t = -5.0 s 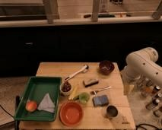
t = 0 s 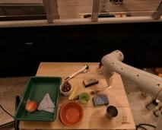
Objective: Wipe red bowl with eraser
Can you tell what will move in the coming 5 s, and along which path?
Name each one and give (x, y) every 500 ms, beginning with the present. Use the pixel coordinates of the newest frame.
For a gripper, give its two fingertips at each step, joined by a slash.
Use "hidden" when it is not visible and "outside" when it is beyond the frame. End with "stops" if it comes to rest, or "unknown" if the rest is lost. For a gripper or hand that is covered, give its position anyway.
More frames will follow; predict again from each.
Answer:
robot's right gripper: (108, 86)/(97, 74) (108, 85)/(96, 74) (107, 85)/(95, 75) (106, 86)/(94, 76) (106, 86)/(93, 76) (105, 85)/(93, 76) (102, 85)/(91, 75) (97, 87)/(87, 76) (93, 89)/(84, 78) (95, 90)/(86, 79) (93, 87)/(89, 81)

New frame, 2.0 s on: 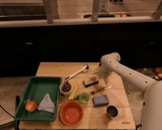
robot's right gripper: (106, 86)/(93, 76) (105, 85)/(93, 76) (102, 85)/(91, 75) (97, 87)/(87, 76) (93, 89)/(84, 78) (95, 90)/(86, 79) (93, 87)/(89, 81) (92, 83)/(91, 82) (92, 81)/(92, 81) (93, 80)/(92, 79) (92, 79)/(91, 78)

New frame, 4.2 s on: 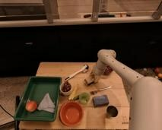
gray and black eraser: (91, 80) (90, 81) (89, 81) (88, 81) (87, 81) (87, 81) (86, 81) (85, 81) (84, 83) (82, 86) (81, 89)
robot's right gripper: (92, 81)/(92, 80) (93, 80)/(92, 79) (92, 78)/(91, 77) (91, 79)/(91, 78) (91, 77)/(90, 77) (90, 78)/(90, 77) (90, 79)/(89, 78) (88, 80)/(87, 79) (86, 82)/(85, 81) (83, 84)/(82, 84) (81, 88)/(80, 87)

